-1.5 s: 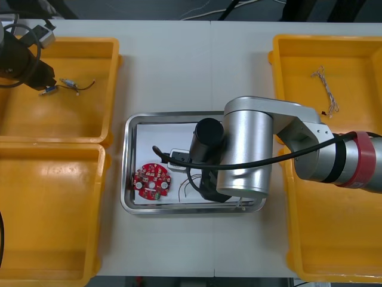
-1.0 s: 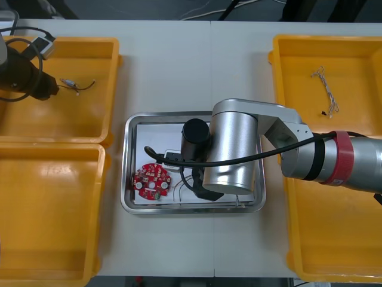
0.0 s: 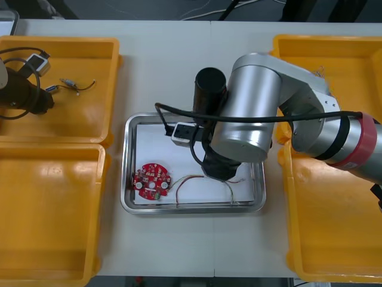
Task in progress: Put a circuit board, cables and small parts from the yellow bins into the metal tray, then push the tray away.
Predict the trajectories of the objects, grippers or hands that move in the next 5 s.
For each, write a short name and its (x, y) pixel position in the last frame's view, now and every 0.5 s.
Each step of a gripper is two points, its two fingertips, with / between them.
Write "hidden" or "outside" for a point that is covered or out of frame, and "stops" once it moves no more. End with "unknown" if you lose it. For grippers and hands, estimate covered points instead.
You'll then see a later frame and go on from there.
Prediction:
blue solenoid with wire: (54, 90) (54, 90) (54, 90) (54, 89) (57, 91) (60, 101) (61, 111) stops
silver solenoid with wire: (73, 84) (73, 84) (73, 84) (74, 80) (75, 77) stops
robot's left gripper: (52, 104)/(36, 97) (55, 98)/(39, 92) (56, 96)/(40, 90) (52, 94)/(48, 93) (55, 95)/(51, 94) (59, 112)/(55, 110) (62, 122)/(50, 116) (60, 125)/(46, 117) (58, 120)/(44, 112) (67, 116)/(53, 107) (67, 119)/(54, 109)
robot's right gripper: (215, 170)/(220, 152) (228, 155)/(241, 140) (246, 136)/(265, 130) (285, 124)/(306, 125) (327, 117)/(348, 122) (345, 116)/(366, 122) (358, 107)/(380, 111) (367, 104)/outside (359, 92)/(378, 93) (333, 90)/(350, 92) (324, 89)/(340, 90)

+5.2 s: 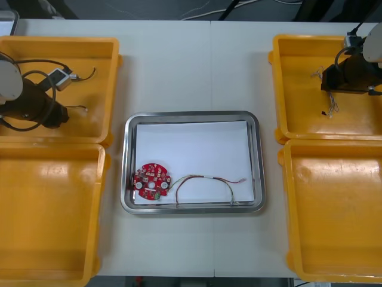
blue solenoid with wire: (61, 111) (60, 111) (54, 111) (66, 92) (99, 109) (117, 118) (134, 128) (146, 135) (148, 137) (151, 139) (153, 142)
white twisted cable: (327, 92) (327, 92) (327, 92) (326, 93) (325, 93) (337, 89) (348, 85) (356, 89) (359, 104) (362, 119) (352, 134)
robot's left gripper: (67, 119)/(55, 110) (62, 117)/(58, 113) (56, 116)/(52, 113) (69, 100)/(63, 99) (103, 117)/(96, 116) (128, 128)/(121, 128) (132, 140)/(125, 139) (140, 144)/(134, 144) (146, 146)/(140, 146) (149, 147)/(143, 146) (152, 149)/(146, 148)
robot's right gripper: (323, 88)/(339, 89) (320, 89)/(336, 90) (326, 90)/(327, 90) (327, 92)/(327, 92) (327, 91)/(327, 91) (336, 89)/(337, 89) (347, 82)/(348, 82) (353, 83)/(353, 83) (370, 99)/(370, 99) (366, 116)/(367, 116) (351, 132)/(351, 132)

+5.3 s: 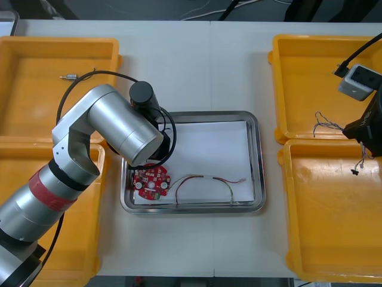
white twisted cable: (347, 138) (342, 139) (339, 142) (339, 142) (334, 142) (320, 143) (290, 143) (260, 140) (237, 141) (214, 141) (214, 142)
robot's left gripper: (154, 150)/(148, 149) (159, 151)/(144, 149) (162, 151)/(143, 149) (150, 147)/(129, 146) (115, 103)/(94, 105) (60, 96)/(38, 93) (50, 88)/(28, 87) (51, 63)/(30, 63) (69, 58)/(51, 59) (80, 67)/(62, 66) (79, 73)/(61, 70)
robot's right gripper: (345, 134)/(345, 134) (339, 135)/(339, 135) (336, 138)/(336, 138) (336, 138)/(336, 138) (336, 138)/(336, 138) (314, 140)/(314, 140) (292, 142)/(292, 142) (247, 132)/(247, 132) (216, 131)/(216, 131) (213, 137)/(213, 137) (210, 144)/(211, 139)

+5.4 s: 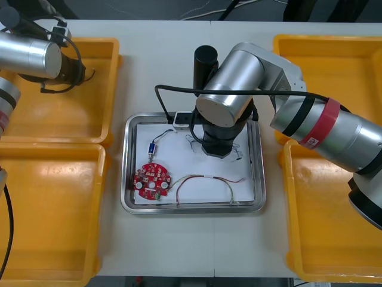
silver solenoid with wire: (75, 78) (76, 79) (72, 97) (65, 112) (61, 115) stops
robot's left gripper: (80, 75)/(63, 73) (78, 76)/(69, 75) (80, 88)/(70, 86) (63, 111)/(53, 109) (61, 111)/(50, 110) (64, 111)/(46, 109) (64, 114)/(46, 110) (54, 101)/(41, 86) (34, 97)/(31, 77) (32, 105)/(27, 86) (46, 114)/(41, 96)
robot's right gripper: (213, 153)/(217, 135) (225, 134)/(231, 116) (234, 112)/(250, 100) (259, 95)/(278, 86) (283, 96)/(304, 93) (318, 110)/(342, 112) (352, 128)/(377, 132) (365, 139)/outside (372, 156)/outside (376, 159)/outside (374, 160)/outside

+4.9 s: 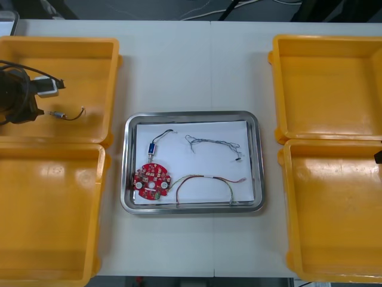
silver solenoid with wire: (61, 115) (61, 115) (61, 115) (58, 112) (44, 99) (45, 81) (73, 85) (111, 98) (147, 111) hidden hidden
robot's left gripper: (42, 112)/(37, 94) (61, 122)/(58, 105) (64, 119)/(62, 111) (62, 116)/(61, 111) (49, 102)/(47, 98) (49, 83)/(48, 78) (78, 87)/(72, 86) (116, 100)/(110, 99) (151, 120)/(145, 120) (163, 134)/(158, 134) (172, 141)/(167, 141)
robot's right gripper: (376, 161)/outside (366, 159)/outside (362, 154)/outside stops

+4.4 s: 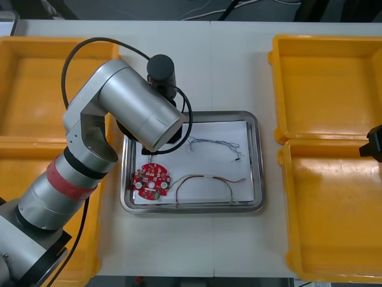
robot's left gripper: (162, 133)/(156, 133) (171, 140)/(166, 139) (176, 143)/(171, 142) (169, 142)/(164, 142) (166, 143)/(161, 143) (171, 146)/(166, 146) (171, 146)/(166, 146) (171, 148)/(166, 147) (173, 148)/(163, 147) (175, 149)/(157, 147) (171, 144)/(151, 143)

